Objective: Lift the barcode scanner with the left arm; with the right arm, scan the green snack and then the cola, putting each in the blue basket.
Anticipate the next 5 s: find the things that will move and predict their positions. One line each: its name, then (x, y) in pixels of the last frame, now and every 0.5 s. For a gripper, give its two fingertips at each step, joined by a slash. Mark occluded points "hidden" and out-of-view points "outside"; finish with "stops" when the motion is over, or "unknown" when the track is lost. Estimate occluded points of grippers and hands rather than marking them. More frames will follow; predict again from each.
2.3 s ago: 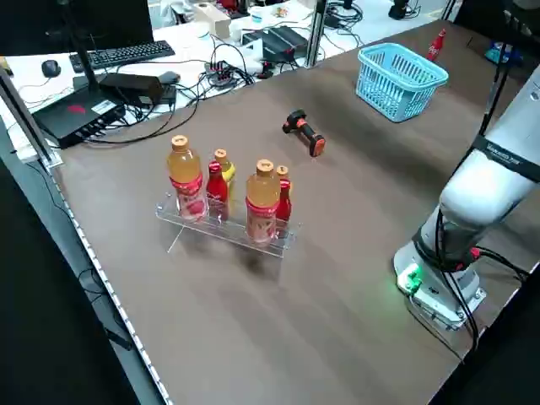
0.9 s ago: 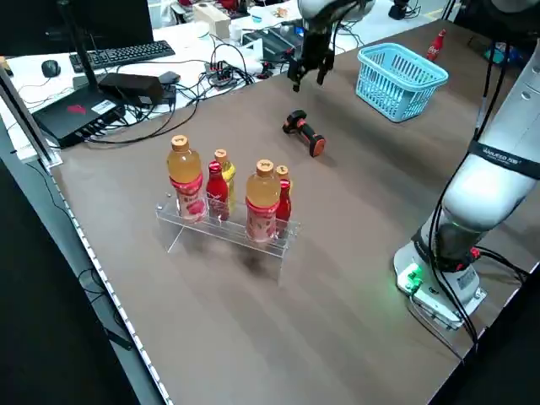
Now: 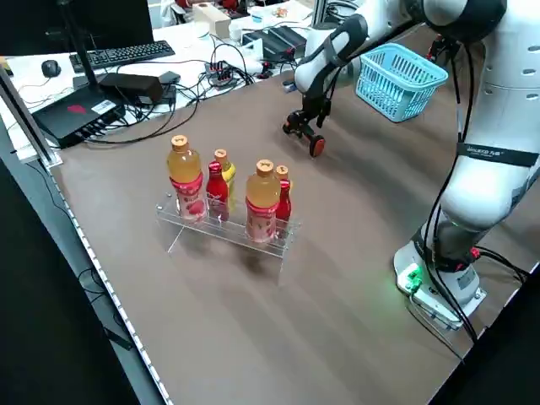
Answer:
black and orange barcode scanner: (305, 133) (305, 133) (305, 133) (304, 127) (304, 122) (307, 107) (319, 79) (368, 24) hidden hidden hidden
green snack packet: hidden hidden hidden hidden hidden hidden (428, 23) (424, 16) (418, 16) (413, 19) (414, 18)
left gripper: (299, 133)/(320, 127) (298, 138)/(319, 131) (298, 141)/(318, 134) (299, 136)/(315, 131) (299, 131)/(312, 127) (302, 116)/(313, 113) (314, 88)/(325, 85) (365, 38)/(374, 33) outside outside outside
right gripper: (427, 62)/(445, 67) (427, 66)/(443, 71) (427, 69)/(441, 74) (427, 67)/(438, 71) (426, 64)/(435, 68) (428, 48)/(434, 51) (430, 19)/(436, 22) (427, 12)/(433, 14) (422, 12)/(428, 14) (416, 14)/(422, 16) (417, 13)/(423, 16)

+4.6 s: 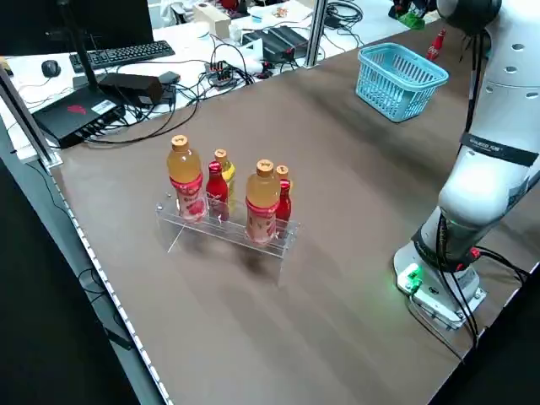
black and orange barcode scanner: hidden hidden hidden (399, 6) (382, 7) (377, 8) (376, 9) (375, 10) (375, 13) stops
green snack packet: (412, 19) (414, 18) (417, 17) (416, 21) (408, 37) hidden hidden hidden hidden hidden hidden
left gripper: outside outside outside outside (375, 21)/(383, 17) (374, 22)/(383, 18) (374, 24)/(382, 19) (373, 26)/(381, 20) (373, 28)/(381, 23) stops
right gripper: (415, 14)/(421, 17) (417, 13)/(423, 16) (420, 12)/(425, 14) (419, 16)/(425, 18) (413, 31)/(419, 33) (413, 33)/(424, 37) (417, 32)/(432, 36) (420, 31)/(441, 36) (424, 36)/(443, 42) (427, 41)/(446, 48) (430, 43)/(446, 49)

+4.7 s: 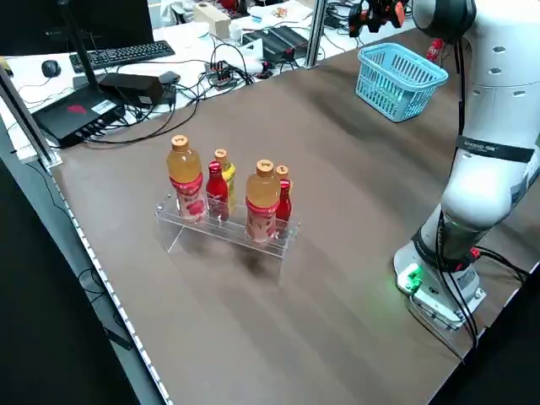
black and orange barcode scanner: (375, 16) (375, 16) (375, 17) (376, 17) (386, 12) (397, 7) (406, 6) (405, 10) (390, 18) (375, 26) (351, 51)
left gripper: (373, 32)/(381, 27) (373, 32)/(381, 27) (373, 33)/(381, 28) (374, 33)/(382, 27) (384, 27)/(392, 22) (394, 21)/(402, 16) (404, 21)/(413, 17) (403, 27)/(411, 22) (387, 33)/(396, 28) (371, 39)/(381, 34) (347, 63)/(358, 58)

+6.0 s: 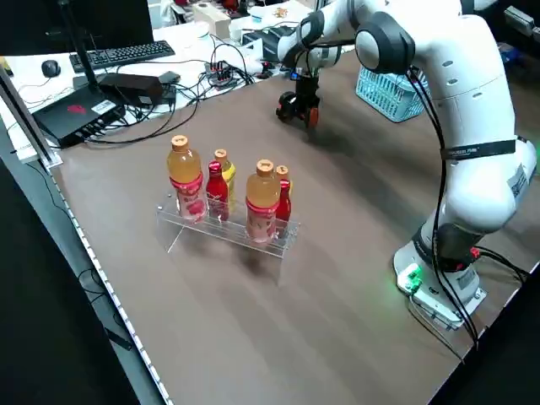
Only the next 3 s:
left gripper: (295, 119)/(306, 115) (291, 118)/(307, 113) (287, 117)/(308, 111) (289, 96)/(313, 92) (296, 63)/(319, 62) outside outside

